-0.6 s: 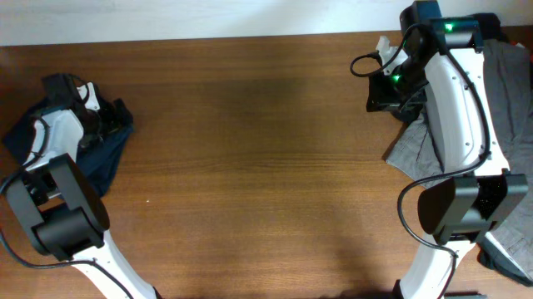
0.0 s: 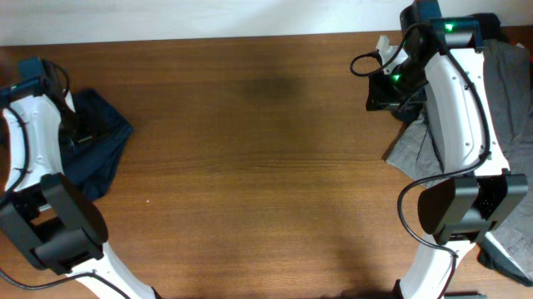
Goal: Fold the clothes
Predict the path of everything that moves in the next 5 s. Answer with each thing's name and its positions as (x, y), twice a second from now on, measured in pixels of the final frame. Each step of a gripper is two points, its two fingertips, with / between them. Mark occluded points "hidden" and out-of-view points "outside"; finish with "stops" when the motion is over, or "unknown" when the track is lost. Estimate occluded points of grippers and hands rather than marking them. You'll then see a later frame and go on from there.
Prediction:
robot's left gripper: (60, 153)/(100, 137) (87, 183)/(98, 177) (116, 165)/(117, 163) (121, 156)/(125, 148) (108, 111)/(145, 98) (119, 102)/(165, 100) (116, 136)/(163, 133) (113, 148)/(162, 146) stops
robot's right gripper: (367, 109)/(379, 108) (367, 109)/(379, 109) (367, 109)/(379, 109) (367, 110)/(379, 109) (347, 100)/(384, 99) (357, 89)/(396, 90) (401, 112)/(455, 114) (397, 189)/(447, 189) (396, 195)/(447, 196) (390, 201)/(440, 199) (379, 221)/(424, 219)

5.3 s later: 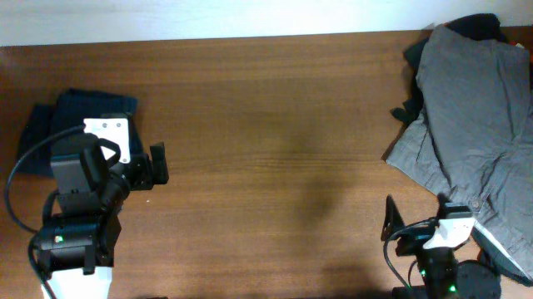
robot's left gripper: (110, 148)/(160, 146) (110, 148)/(160, 146) (110, 149)/(160, 146) (112, 148)/(161, 147) (124, 162)/(172, 162) (139, 207)/(183, 207) (121, 178)/(170, 176) (129, 192)/(174, 190) (134, 190)/(179, 190) stops
robot's right gripper: (388, 197)/(437, 195) (379, 173)/(424, 171) (374, 180)/(417, 179) (383, 178)/(427, 180) stops

